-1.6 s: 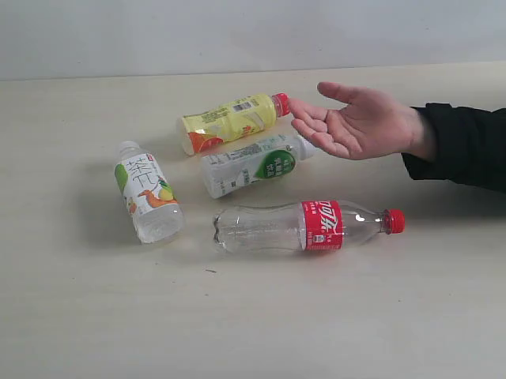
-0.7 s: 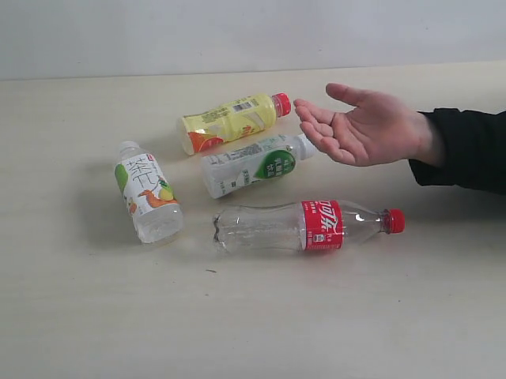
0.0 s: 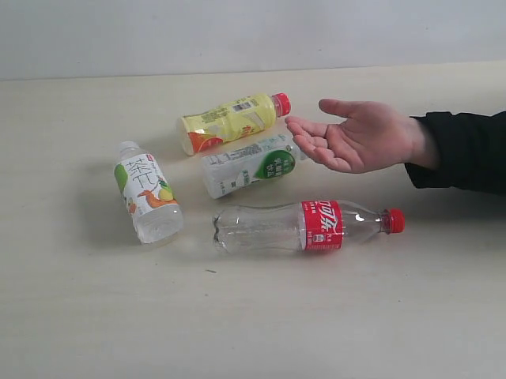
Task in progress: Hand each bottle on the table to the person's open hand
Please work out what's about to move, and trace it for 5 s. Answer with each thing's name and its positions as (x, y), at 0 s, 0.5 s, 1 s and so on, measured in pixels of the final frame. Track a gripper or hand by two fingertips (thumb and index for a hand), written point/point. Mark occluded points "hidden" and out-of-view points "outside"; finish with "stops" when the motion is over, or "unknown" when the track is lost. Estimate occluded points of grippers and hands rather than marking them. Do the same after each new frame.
clear tea bottle with fruit label: (148, 193) (148, 193) (148, 193) (148, 193) (148, 193) (144, 194) (135, 197) (130, 182) (157, 133) (243, 94) (357, 81)
person's hand: (319, 103)/(285, 119) (318, 107)/(285, 123) (317, 110)/(284, 127) (316, 112)/(283, 130) (315, 113)/(283, 131) stops
robot's left gripper: outside (36, 28)/(37, 28) (115, 110)/(115, 110) (83, 117)/(83, 117) (142, 162)/(165, 161) (103, 184)/(183, 184) (107, 202)/(184, 204) (106, 212)/(156, 218) (116, 148)/(170, 149) (208, 110)/(267, 106) (333, 108)/(403, 95)

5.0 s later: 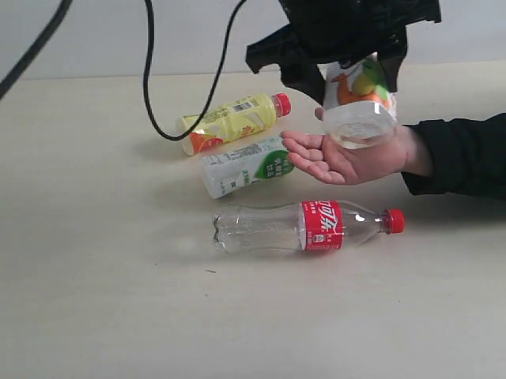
clear tea bottle with fruit label: (357, 81) (350, 98) (343, 115) (338, 128) (338, 127) hidden hidden hidden hidden hidden hidden
person's hand: (315, 113)/(281, 134) (317, 113)/(281, 134) (319, 113)/(281, 134) (321, 112)/(282, 132) (347, 100)/(313, 120) (433, 61)/(416, 100) (484, 38)/(478, 88) outside (350, 29)/(339, 34) (325, 68)/(306, 82) (315, 85)/(288, 101)
robot's left gripper: (333, 108)/(403, 95) (371, 135)/(434, 111) (331, 155)/(388, 136) (316, 153)/(405, 135) (318, 102)/(411, 99) (379, 103)/(463, 153) (374, 141)/(403, 237) (314, 191)/(326, 279) (276, 200)/(293, 278) (291, 192)/(307, 268) (287, 203)/(299, 279)

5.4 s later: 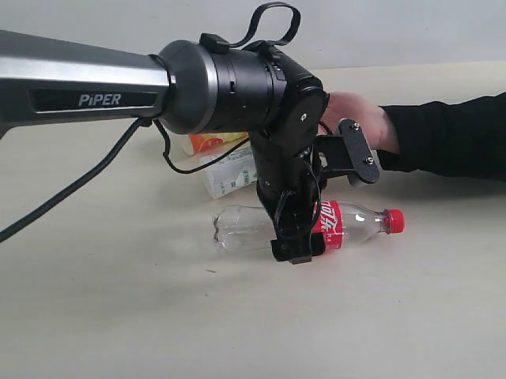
clear cola bottle with red label: (305, 227) (305, 227) (306, 226) (321, 187) (336, 148) (330, 110) (312, 91) (321, 98) (326, 105) (321, 114) (325, 115)
person's hand: (308, 94)/(278, 111) (307, 91)/(277, 109) (307, 91)/(277, 109) (307, 91)/(276, 107) (307, 91)/(275, 105) (307, 92)/(274, 101) (308, 92)/(274, 102) (311, 93)/(275, 110) stops
robot's left gripper: (293, 199)/(306, 275) (286, 219)/(298, 293) (285, 236)/(291, 271) (273, 251)/(277, 288) (333, 205)/(348, 248) (304, 110)/(342, 134) (300, 94)/(344, 86) (318, 124)/(359, 117) (328, 138)/(366, 125) (328, 152)/(363, 137) (320, 148)/(375, 121)

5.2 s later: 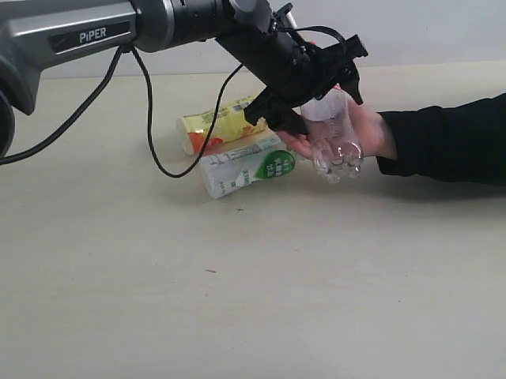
clear cola bottle with red label: (326, 116) (317, 116) (367, 93) hidden hidden hidden hidden hidden hidden hidden hidden
person's hand: (312, 93)/(274, 113) (310, 92)/(274, 98) (345, 61)/(324, 69) outside outside outside (325, 159)/(300, 184) (300, 167)/(272, 186) (300, 171)/(271, 187) (301, 170)/(271, 186) (302, 176)/(268, 192)
robot's left gripper: (322, 141)/(377, 112) (318, 95)/(381, 80) (277, 100)/(336, 106) (273, 111)/(327, 132) (247, 100)/(294, 134) (241, 100)/(287, 135) (245, 97)/(291, 131) (252, 125)/(291, 162) (260, 141)/(285, 183) (255, 137)/(279, 176) (260, 155)/(282, 194)

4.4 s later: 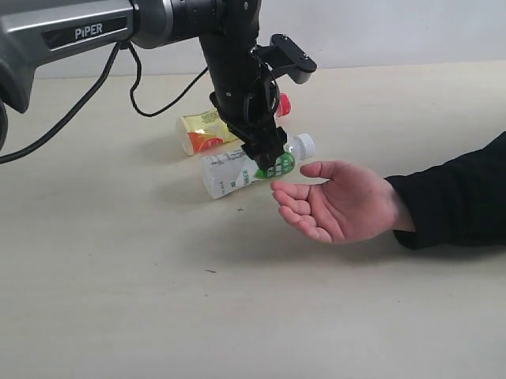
white bottle with green label: (255, 164) (258, 170) (260, 173) (261, 172) (256, 160) (240, 136) (276, 117) (334, 143) (337, 150) (336, 156) (329, 174)
person's hand: (300, 169)/(271, 185) (301, 175)/(268, 191) (302, 178)/(266, 194) (302, 178)/(266, 194) (301, 178)/(265, 194) (301, 178)/(264, 194) (302, 176)/(265, 193) (302, 172)/(265, 186) (303, 169)/(267, 180) (302, 166)/(267, 174) (304, 162)/(272, 167)
robot's left gripper: (252, 137)/(276, 177) (261, 151)/(284, 189) (259, 165)/(281, 202) (262, 168)/(280, 197) (261, 154)/(284, 182) (238, 130)/(267, 156) (259, 117)/(293, 148) (322, 139)/(373, 166) (332, 169)/(394, 180) (318, 159)/(374, 154) (311, 183)/(363, 182)

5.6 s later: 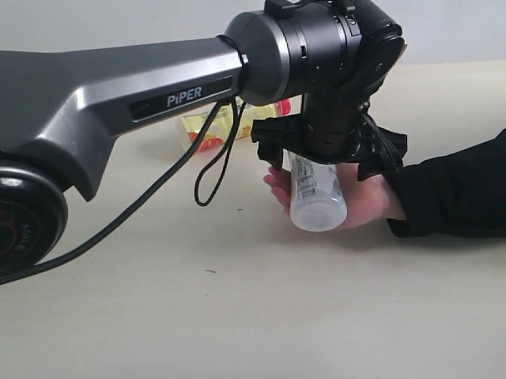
white bottle with green label: (314, 175) (342, 177) (471, 174) hidden hidden hidden hidden hidden hidden hidden hidden
person's hand: (303, 162)/(270, 169) (326, 154)/(304, 173) (451, 134)/(415, 147) outside outside (317, 145)/(284, 173) (283, 162)/(243, 176) (285, 160)/(245, 171) stops
robot's left gripper: (290, 173)/(373, 184) (288, 145)/(371, 170) (285, 112)/(364, 155) (247, 92)/(305, 138) (216, 79)/(257, 120) (214, 93)/(240, 135) (222, 95)/(245, 139) (214, 107)/(237, 148) (215, 123)/(238, 163) (219, 132)/(233, 156) (216, 133)/(232, 155)

